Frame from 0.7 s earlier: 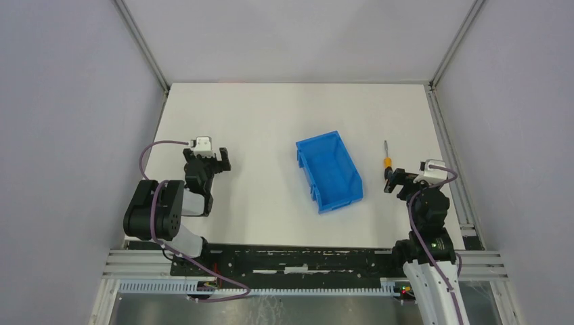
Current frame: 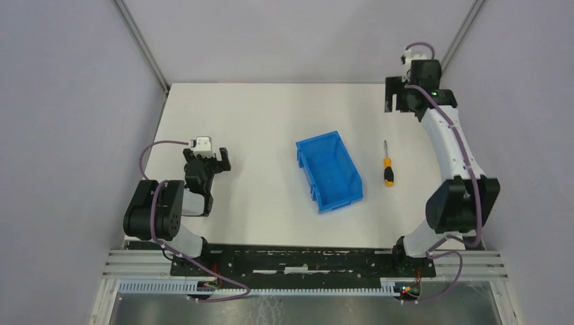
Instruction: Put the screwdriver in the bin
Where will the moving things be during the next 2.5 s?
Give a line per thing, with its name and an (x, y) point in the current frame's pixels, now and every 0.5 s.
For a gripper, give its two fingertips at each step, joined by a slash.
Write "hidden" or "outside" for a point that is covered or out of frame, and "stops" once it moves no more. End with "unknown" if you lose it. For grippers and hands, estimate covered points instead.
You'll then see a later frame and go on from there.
orange and black screwdriver: (387, 165) (392, 157) (411, 124) (355, 153) (328, 173) (327, 182)
right gripper: (387, 110)/(420, 112) (389, 166)/(398, 165) (409, 135)/(418, 134) (356, 164)/(363, 161) (327, 181)/(336, 176) (317, 172)/(334, 166)

